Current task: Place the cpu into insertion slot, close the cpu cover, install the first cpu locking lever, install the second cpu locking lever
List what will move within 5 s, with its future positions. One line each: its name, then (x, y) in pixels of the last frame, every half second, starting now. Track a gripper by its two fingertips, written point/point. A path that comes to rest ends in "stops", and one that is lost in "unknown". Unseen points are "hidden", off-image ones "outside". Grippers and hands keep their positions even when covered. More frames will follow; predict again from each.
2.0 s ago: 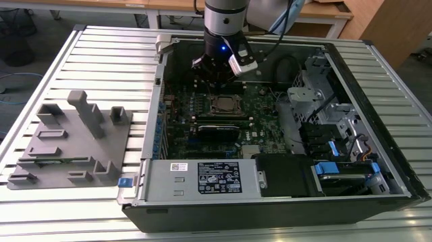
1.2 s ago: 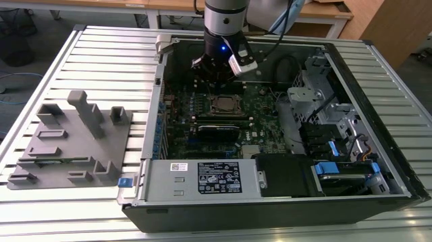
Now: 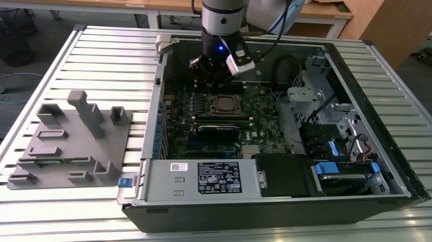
gripper: (215, 99)/(215, 99) (213, 99)/(213, 99) (210, 99)/(210, 99) (210, 99)/(209, 99) (210, 98)/(209, 98) (210, 98)/(209, 98) (209, 98)/(209, 98) stops

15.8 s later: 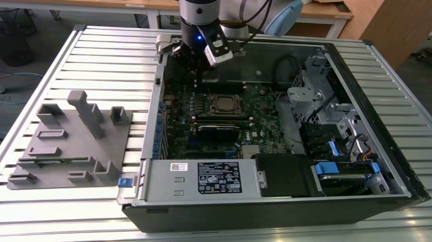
metal cpu locking lever: (207, 85) (207, 85) (208, 84) (210, 84) (214, 86) (219, 87) (222, 89) stops
gripper: (201, 86)/(200, 86) (201, 86)/(201, 86) (203, 86)/(203, 86) (206, 86)/(206, 86) (210, 86)/(210, 86) (213, 86)/(213, 86) (213, 86)/(213, 86) (216, 86)/(216, 86) (218, 88)/(218, 88) stops

